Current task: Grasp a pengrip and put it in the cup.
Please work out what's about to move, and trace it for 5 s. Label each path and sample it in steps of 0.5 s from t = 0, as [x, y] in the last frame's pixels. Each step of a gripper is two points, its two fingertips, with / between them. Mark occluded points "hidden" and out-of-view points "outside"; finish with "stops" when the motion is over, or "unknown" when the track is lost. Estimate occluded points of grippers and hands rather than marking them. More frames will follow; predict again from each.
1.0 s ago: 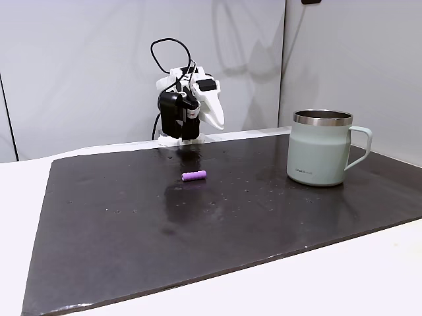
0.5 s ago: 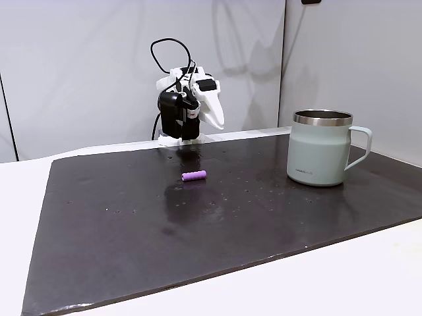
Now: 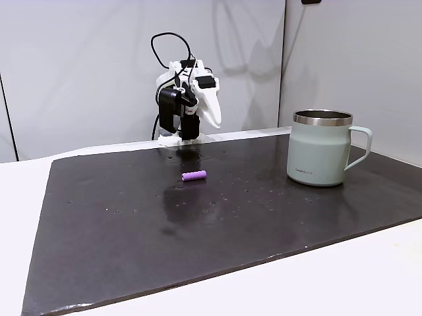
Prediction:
purple pen grip: [194, 176] [194, 176] [194, 176] [194, 176] [194, 176] [194, 176] [195, 161] [198, 126] [200, 90] [223, 63] [282, 68]
white robot gripper: [220, 123]/[218, 128] [208, 96]/[207, 101] [193, 107]/[189, 110] [195, 135]/[187, 133] [196, 162]/[186, 155] [196, 180]/[188, 171] [198, 169]/[190, 161] [199, 131]/[193, 125] [200, 92]/[196, 89] [222, 64]/[218, 62] [283, 68]/[276, 67]

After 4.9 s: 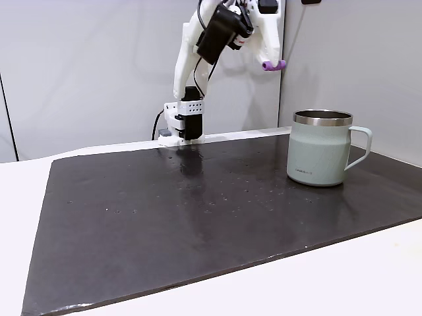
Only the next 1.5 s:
purple pen grip: [274, 65] [313, 77] hidden hidden
white robot gripper: [275, 66]/[268, 65] [315, 77]/[307, 78] [340, 56]/[312, 79] [355, 43]/[315, 80]

